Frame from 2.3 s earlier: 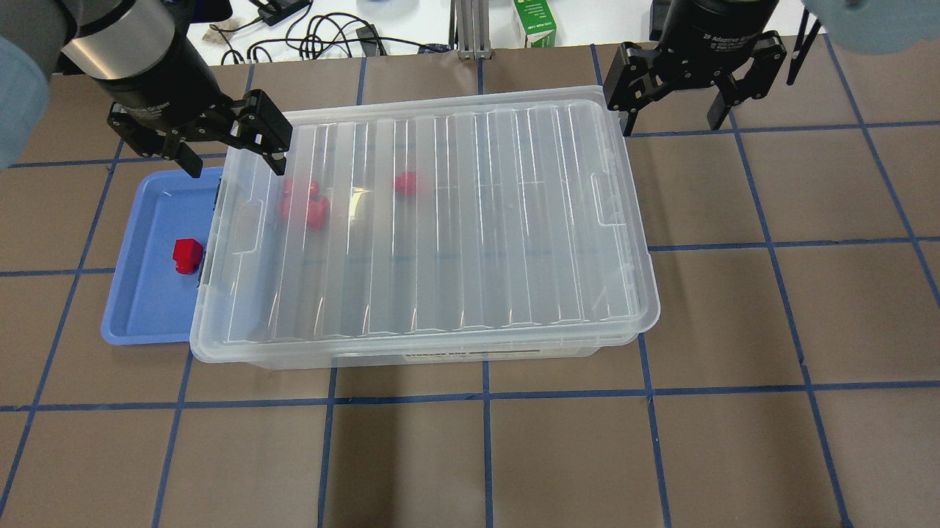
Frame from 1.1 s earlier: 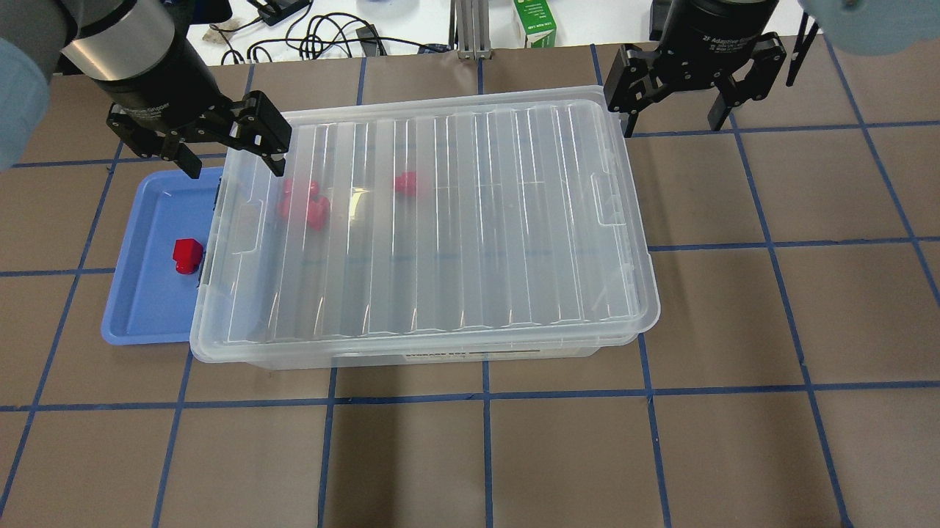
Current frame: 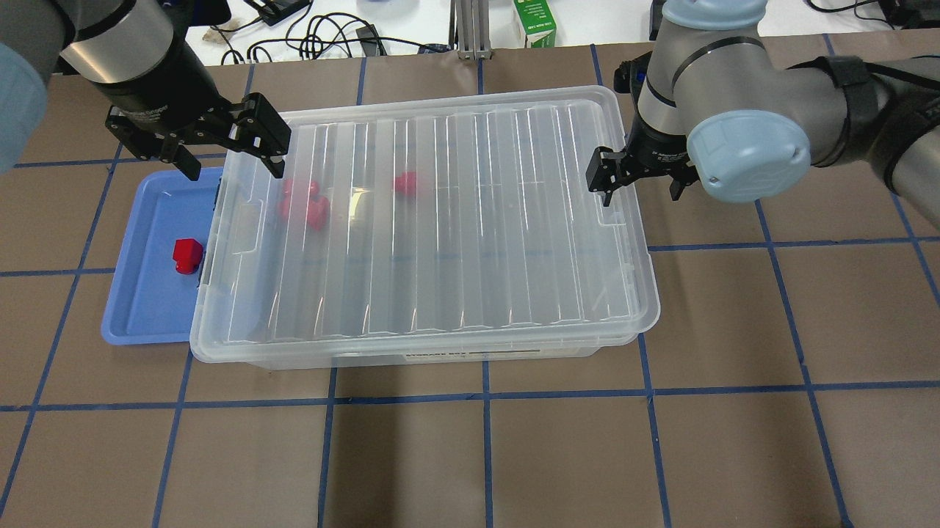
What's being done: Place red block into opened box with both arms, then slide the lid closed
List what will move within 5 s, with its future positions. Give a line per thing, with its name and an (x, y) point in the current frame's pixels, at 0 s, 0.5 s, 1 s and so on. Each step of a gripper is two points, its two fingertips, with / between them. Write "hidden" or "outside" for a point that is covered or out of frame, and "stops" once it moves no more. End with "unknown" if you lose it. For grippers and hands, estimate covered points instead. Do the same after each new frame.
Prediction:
clear plastic lid: (426, 220) (432, 220) (474, 218) (507, 215) (535, 211) (549, 213) (568, 214) (575, 214) stops
red block: (186, 255) (186, 255) (186, 255) (186, 255) (186, 255) (186, 255) (186, 255) (186, 255) (186, 255) (177, 245) (162, 217)
robot's left gripper: (201, 173)/(278, 171) (200, 174)/(277, 171) (199, 174)/(276, 171) (177, 176)/(253, 178) (106, 193)/(171, 197) (112, 216)/(164, 223) (144, 234)/(189, 239) (150, 252)/(194, 255) (157, 260)/(196, 262) (167, 256)/(184, 257) (140, 209)/(158, 211)
robot's right gripper: (608, 198)/(670, 194) (627, 195)/(691, 188) (664, 191)/(729, 182) (697, 189)/(764, 180) (726, 187)/(795, 178) (748, 193)/(819, 183) (765, 196)/(836, 186) (773, 193)/(845, 183) (740, 155)/(817, 146) (664, 134)/(740, 135) (637, 117)/(714, 119)

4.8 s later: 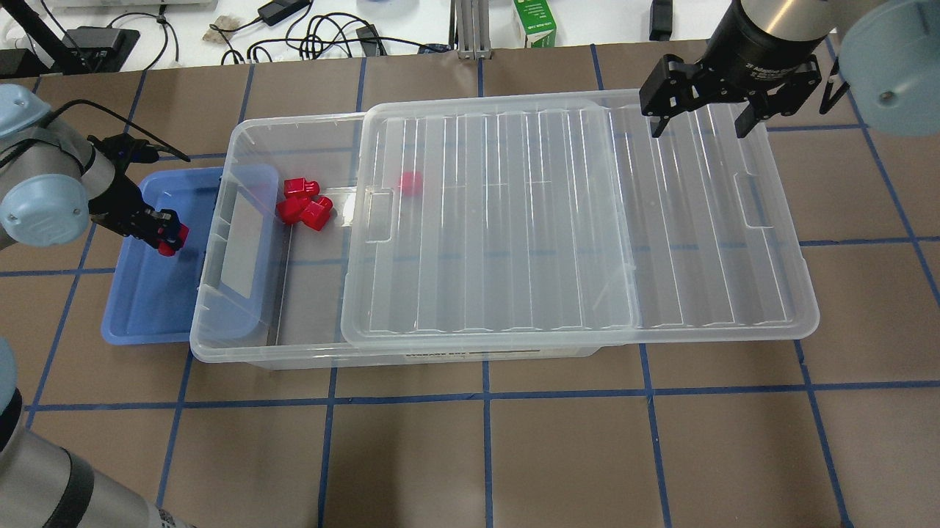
red block: (172, 239) (161, 185) (257, 200) (279, 236) (300, 270) (306, 284) (311, 292) (314, 300) stops
robot's left gripper: (150, 230)/(168, 231) (143, 177)/(163, 179) (239, 201)/(262, 202) (278, 243)/(299, 244) (291, 273)/(311, 273) (299, 289)/(318, 288) (295, 290)/(323, 289) (257, 225)/(316, 222) (235, 176)/(304, 173) (220, 164)/(296, 169) (180, 159)/(259, 162)
robot's right gripper: (650, 124)/(728, 125) (621, 113)/(699, 115) (621, 114)/(698, 115) (642, 111)/(720, 114) (651, 111)/(729, 114) (651, 111)/(729, 114) (651, 112)/(729, 115) (675, 117)/(754, 117) (776, 133)/(857, 127) (865, 162)/outside (856, 193)/(926, 191)

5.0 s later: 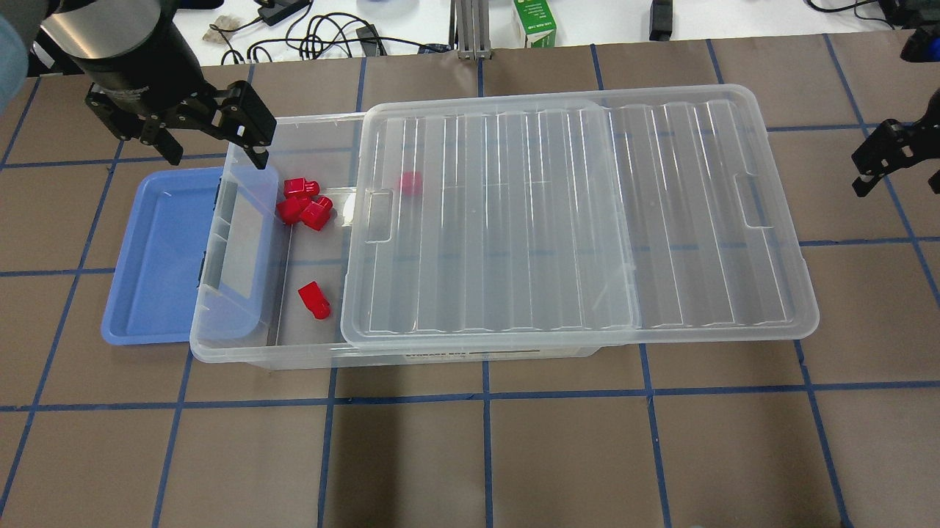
clear plastic lid: (576, 214) (576, 214) (562, 213) (523, 214) (468, 216) (433, 219) stops
robot's right gripper: (861, 189)/(931, 187) (820, 216)/(886, 214) (781, 215)/(845, 211) (738, 210)/(801, 204) (681, 207)/(742, 201) (649, 204)/(711, 197) (656, 147)/(725, 139) (618, 126)/(697, 118) (614, 134)/(693, 126) stops

